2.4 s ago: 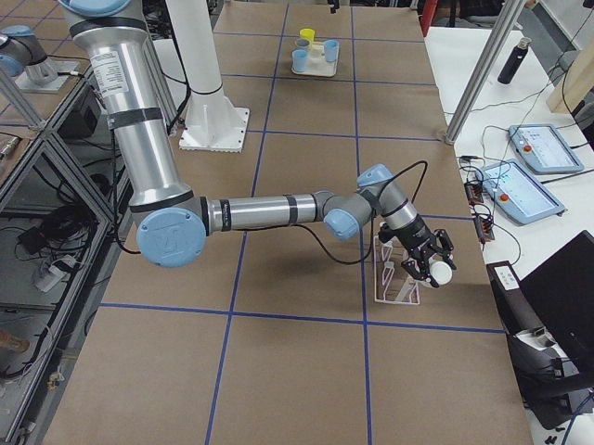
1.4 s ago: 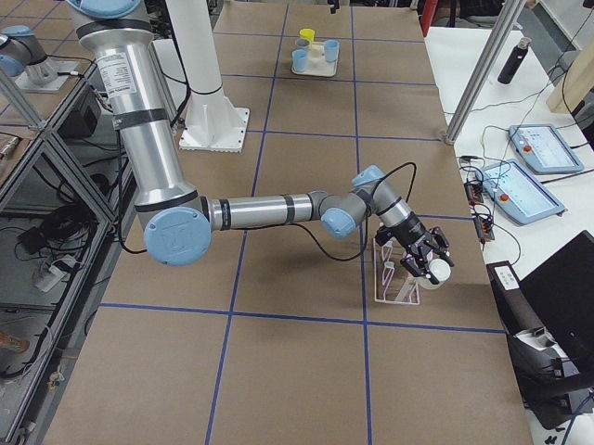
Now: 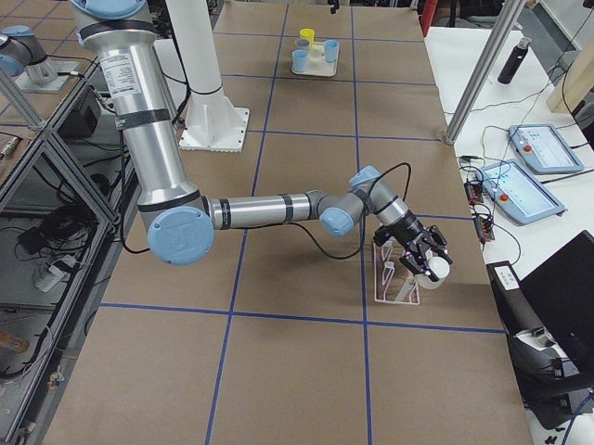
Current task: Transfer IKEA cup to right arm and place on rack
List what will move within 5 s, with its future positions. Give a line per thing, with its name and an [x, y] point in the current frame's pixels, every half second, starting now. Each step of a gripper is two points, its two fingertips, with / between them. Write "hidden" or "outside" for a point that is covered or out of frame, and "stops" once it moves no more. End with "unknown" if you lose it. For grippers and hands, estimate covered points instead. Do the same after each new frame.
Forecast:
white cup: [432, 273] [432, 271] [432, 271] [432, 271] [432, 271] [434, 272] [435, 274] [437, 270] [439, 263] [441, 251] [440, 228]
robot's right gripper: [437, 280]/[449, 265] [437, 279]/[448, 264] [436, 281]/[447, 266] [436, 281]/[448, 266] [437, 279]/[449, 264] [440, 280]/[451, 265] [442, 281]/[453, 266] [442, 280]/[453, 266] [446, 270]/[457, 255] [450, 259]/[461, 243] [446, 234]/[460, 218]

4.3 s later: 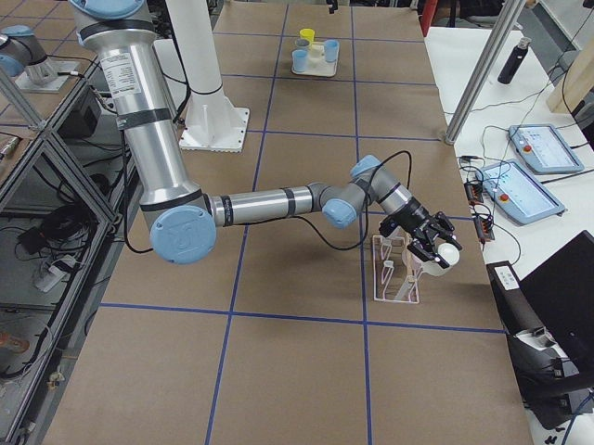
white cup: [441, 260] [440, 237] [438, 222] [430, 228] [427, 230] [426, 228] [422, 232] [420, 234] stops
robot's right gripper: [448, 266]/[459, 251] [450, 243]/[463, 227] [435, 232]/[450, 217] [427, 242]/[442, 227] [426, 241]/[441, 227] [426, 239]/[440, 224] [424, 238]/[438, 224] [419, 238]/[439, 218] [418, 225]/[440, 204] [396, 182]/[424, 168] [369, 143]/[392, 146]

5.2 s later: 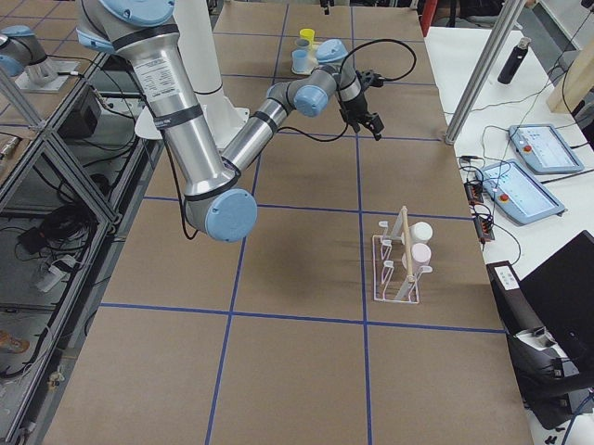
light blue cup: hidden [331, 51] [331, 51] [331, 51] [333, 48] [340, 36] [344, 30] [339, 36] [334, 42] [329, 48] [325, 51]
robot's left gripper: [334, 5]/[329, 13] [337, 22]/[333, 30] [340, 33]/[336, 41] [337, 40]/[335, 45] [335, 42]/[335, 42] [342, 28]/[342, 28] [347, 21]/[347, 21] [340, 33]/[340, 33] [336, 40]/[336, 40] [330, 46]/[330, 46] [325, 50]/[325, 50]
robot's right gripper: [359, 133]/[379, 139] [339, 111]/[354, 122] [336, 107]/[350, 118] [336, 108]/[350, 118] [339, 108]/[353, 117] [348, 102]/[363, 112] [345, 98]/[361, 108] [336, 92]/[354, 99] [323, 81]/[342, 86] [311, 69]/[331, 75] [309, 65]/[329, 70]

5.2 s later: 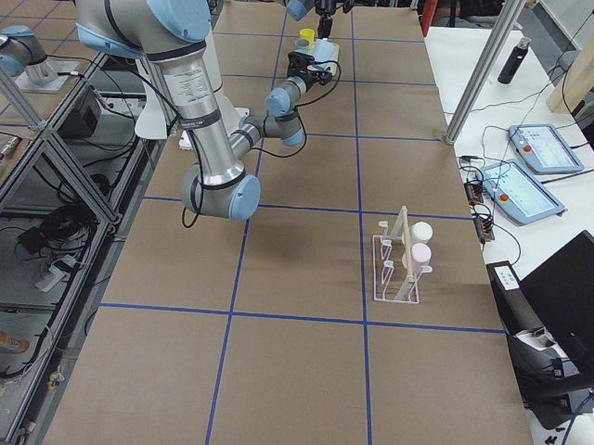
light blue cup: [323, 52] [322, 52] [322, 53] [328, 57] [341, 68] [354, 79] [373, 104] [396, 146] [420, 188] [439, 228] [444, 251]
robot's left gripper: [324, 51]/[324, 51] [323, 52]/[324, 52] [324, 52]/[324, 52] [323, 51]/[324, 50] [333, 38]/[337, 31] [344, 27]/[345, 23] [350, 12]/[348, 14] outside/[345, 3] outside/[342, 3] stops
robot's right gripper: [308, 64]/[329, 69] [309, 62]/[328, 67] [312, 62]/[327, 66] [313, 62]/[328, 65] [321, 67]/[336, 71] [339, 83]/[353, 86] [359, 109]/[374, 110] [385, 148]/[406, 141] [410, 191]/[434, 180] [438, 237]/[459, 225] [441, 264]/[460, 252]

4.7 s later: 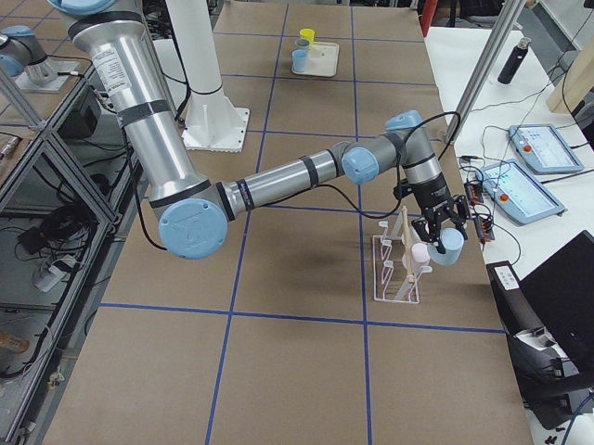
light blue cup: [446, 247] [442, 255] [437, 264] [435, 266] [435, 265] [434, 266] [434, 267] [433, 269] [432, 271] [430, 273] [425, 277]
robot's right gripper: [443, 253]/[463, 240] [438, 269]/[457, 257] [433, 270]/[451, 259] [434, 273]/[452, 262] [433, 270]/[451, 259] [431, 271]/[449, 261] stops

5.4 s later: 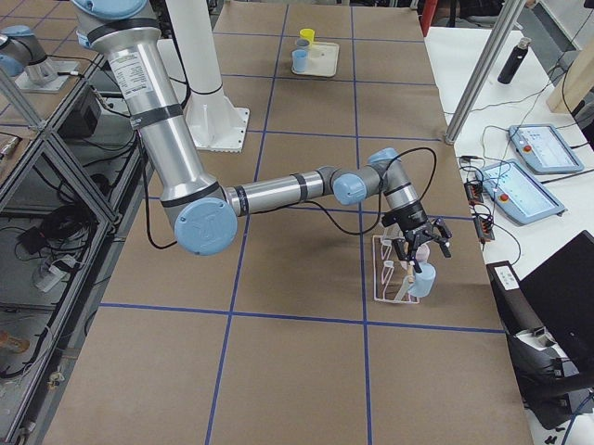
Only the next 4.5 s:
yellow cup: [307, 39] [307, 39] [307, 39] [307, 39] [307, 39] [307, 39] [307, 39] [306, 39] [311, 33] [321, 21]
robot's left gripper: outside/[340, 3] outside/[340, 2] outside/[340, 2] [337, 4]/[332, 10] [326, 12]/[322, 21] [318, 18]/[313, 27] [314, 24]/[309, 31] [310, 30]/[310, 31] [311, 28]/[310, 28] [323, 12]/[323, 12]
robot's right gripper: [421, 272]/[447, 258] [419, 255]/[446, 240] [380, 223]/[410, 216] [341, 171]/[362, 184] [329, 144]/[345, 160] [327, 142]/[344, 158] [327, 143]/[343, 159] [327, 143]/[343, 159] [329, 139]/[346, 155] [335, 137]/[353, 151]

